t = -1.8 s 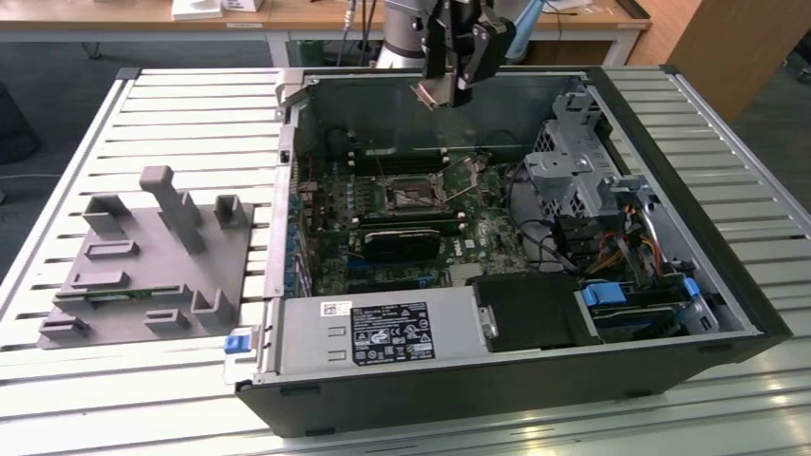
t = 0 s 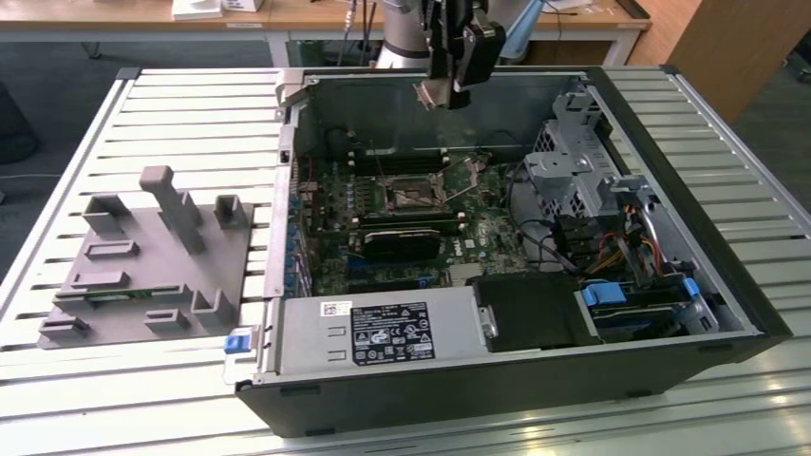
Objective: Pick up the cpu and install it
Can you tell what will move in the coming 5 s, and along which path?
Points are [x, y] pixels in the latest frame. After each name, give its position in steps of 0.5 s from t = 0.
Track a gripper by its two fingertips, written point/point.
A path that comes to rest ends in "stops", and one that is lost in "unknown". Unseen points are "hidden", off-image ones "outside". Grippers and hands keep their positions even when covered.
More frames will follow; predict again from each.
square silver CPU: [440, 92] [440, 94] [438, 97] [435, 102] [432, 106] [431, 112] [430, 117] [430, 121] [430, 126] [429, 131] [426, 135]
gripper: [455, 132]/[439, 106] [454, 133]/[440, 107] [452, 137]/[440, 110] [449, 140]/[438, 113] [445, 144]/[435, 118] [445, 149]/[435, 123] [444, 154]/[434, 128] [443, 159]/[433, 133] [443, 162]/[433, 136] [442, 167]/[432, 141] [440, 173]/[431, 147]

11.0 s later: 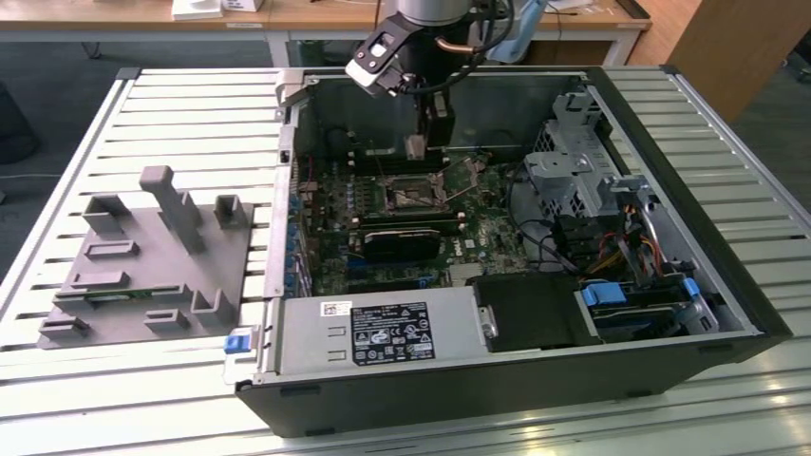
square silver CPU: [421, 148] [420, 152] [419, 156] [418, 160] [417, 164] [416, 167] [415, 170] [413, 174] [412, 177] [411, 181] [411, 185]
gripper: [432, 177]/[425, 154] [431, 180]/[424, 157] [429, 184]/[423, 161] [428, 189]/[422, 166] [426, 195]/[420, 172] [425, 199]/[419, 176] [425, 202]/[419, 179] [424, 204]/[418, 181] [422, 207]/[417, 184] [421, 209]/[416, 187] [420, 214]/[415, 191]

